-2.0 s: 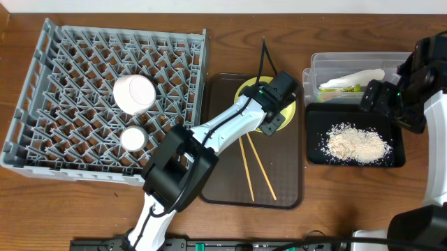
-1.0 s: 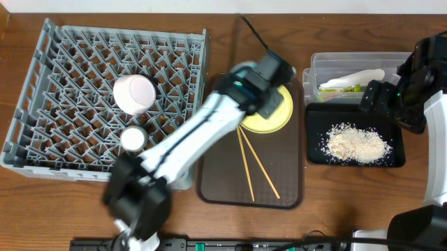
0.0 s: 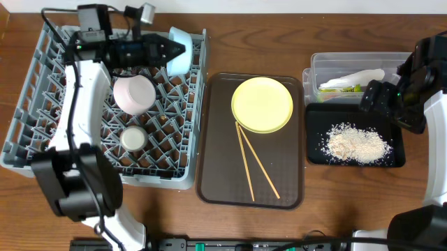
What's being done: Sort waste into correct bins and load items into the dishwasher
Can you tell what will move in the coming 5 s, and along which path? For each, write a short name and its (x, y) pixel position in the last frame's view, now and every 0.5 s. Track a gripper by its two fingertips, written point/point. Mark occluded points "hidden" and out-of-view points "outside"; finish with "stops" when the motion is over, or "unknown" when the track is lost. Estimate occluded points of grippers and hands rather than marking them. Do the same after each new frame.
light blue bowl: (180, 52) (171, 67) (163, 69) (163, 77) stops
wooden chopstick: (245, 162) (245, 162) (245, 162) (245, 162) (245, 162) (245, 162) (245, 162) (244, 162) (240, 163) (236, 163) (229, 157)
robot's left gripper: (183, 48)/(184, 48) (173, 55)/(173, 55) (159, 58)/(161, 55) (145, 61)/(155, 51) (138, 77)/(163, 67) (197, 128)/(228, 128) (222, 145)/(250, 147) (219, 148)/(247, 150) (221, 152)/(245, 154) (225, 152)/(237, 153) (230, 152)/(232, 152)

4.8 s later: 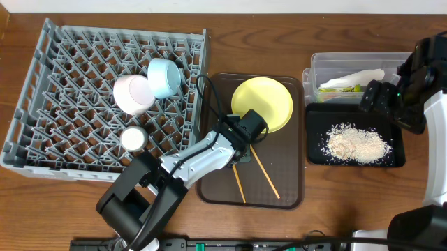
wooden chopstick: (233, 164) (222, 148) (212, 132) hidden hidden hidden hidden hidden hidden hidden hidden
wooden chopstick: (259, 162) (259, 162) (259, 162) (259, 162) (259, 162) (258, 163) (256, 164) (243, 158) (213, 113) (196, 120) (182, 126)
robot's left gripper: (228, 152)/(234, 153) (228, 151)/(230, 151) (211, 114)/(213, 115) (182, 102)/(187, 103) (201, 107)/(214, 109) (244, 143)/(259, 145) (251, 161)/(259, 162) (244, 157)/(245, 157) (215, 113)/(217, 113) (182, 102)/(184, 102) (183, 84)/(207, 89)

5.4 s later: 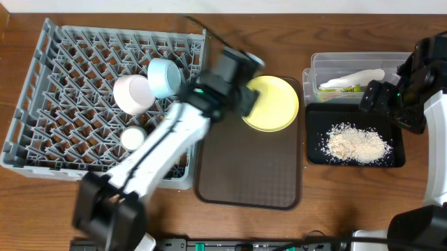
yellow plate: (268, 103) (268, 103) (266, 106) (261, 113) (255, 119) (244, 116) (236, 90) (203, 75) (194, 78) (192, 84) (191, 86)
robot's left gripper: (237, 85)/(255, 100) (267, 117)/(277, 139) (261, 134)/(265, 143) (262, 140)/(268, 151) (266, 145)/(269, 151) (259, 139)/(260, 140) (254, 101)/(255, 102) (214, 72)/(215, 73) (213, 72)/(214, 72) (180, 65)/(204, 65) (151, 80)/(180, 81)
robot's right gripper: (362, 106)/(398, 123) (362, 106)/(398, 123) (362, 106)/(398, 123) (362, 106)/(398, 123) (362, 106)/(398, 123) (362, 106)/(398, 123) (362, 106)/(398, 123) (362, 106)/(398, 123) (362, 106)/(398, 123) (361, 106)/(398, 123) (351, 74)/(386, 87)

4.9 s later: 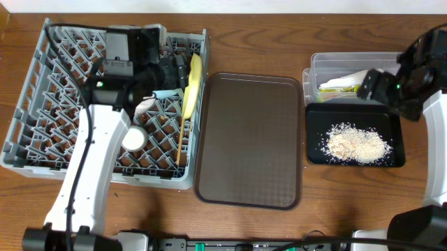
robot's left gripper: (159, 70)/(187, 71) (133, 116)/(164, 117) (126, 129)/(163, 131) (115, 148)/(155, 152) (115, 148)/(156, 152) (115, 148)/(156, 152) (115, 148)/(156, 152) (115, 148)/(156, 152) (115, 148)/(156, 152) (115, 148)/(156, 152) (119, 148)/(156, 148)
robot's right gripper: (357, 86)/(391, 101) (331, 81)/(368, 85) (338, 100)/(377, 103) (346, 156)/(389, 160) (344, 168)/(386, 172) (349, 138)/(395, 140) (341, 134)/(385, 133) (331, 143)/(371, 142) stops

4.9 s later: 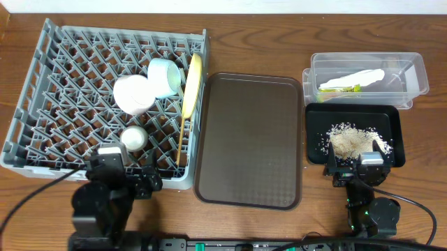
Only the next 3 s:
robot's left gripper: (117, 151)/(155, 152) (123, 136)/(159, 137) (126, 142)/(161, 142) stops

